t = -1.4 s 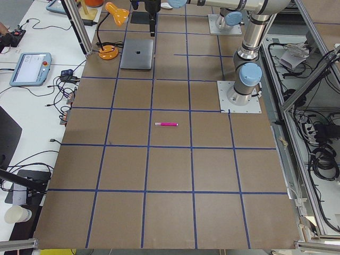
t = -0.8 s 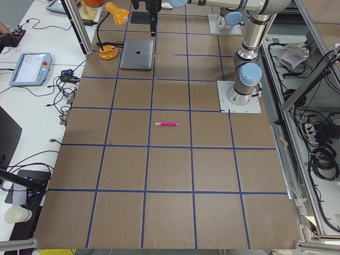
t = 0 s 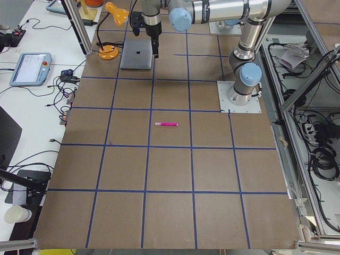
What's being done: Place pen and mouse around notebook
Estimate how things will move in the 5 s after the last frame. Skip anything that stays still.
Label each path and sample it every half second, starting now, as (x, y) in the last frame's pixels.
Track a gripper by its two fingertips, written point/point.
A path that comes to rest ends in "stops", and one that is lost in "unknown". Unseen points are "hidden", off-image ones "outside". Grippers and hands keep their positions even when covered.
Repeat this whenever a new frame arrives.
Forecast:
pink marker pen: (166, 124) (166, 124) (166, 124) (166, 124) (166, 123) (163, 110) (159, 95) (157, 78) (160, 59) (164, 56) (167, 54)
white computer mouse: hidden (166, 6) (166, 6) (166, 6) (166, 6) hidden hidden hidden (142, 10) (143, 14) (143, 17)
right gripper: (156, 58)/(156, 54) (159, 99)/(159, 94) (161, 123)/(162, 118) (162, 128)/(162, 123) (162, 128)/(162, 123) (161, 115)/(160, 110) (160, 100)/(157, 95) (160, 82)/(155, 78) (164, 61)/(159, 59) (168, 57)/(162, 56) (170, 53)/(165, 52)
left gripper: outside outside (167, 6)/(167, 3) (167, 7)/(167, 3) (166, 8)/(166, 4) outside outside outside (142, 12)/(142, 8) (143, 16)/(143, 12) (143, 18)/(143, 14)

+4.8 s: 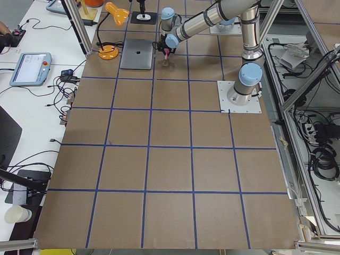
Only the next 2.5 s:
right gripper: (170, 54)/(165, 53) (171, 50)/(166, 48) (172, 45)/(166, 44) (170, 45)/(166, 43) (168, 45)/(166, 42) (166, 45)/(166, 41)

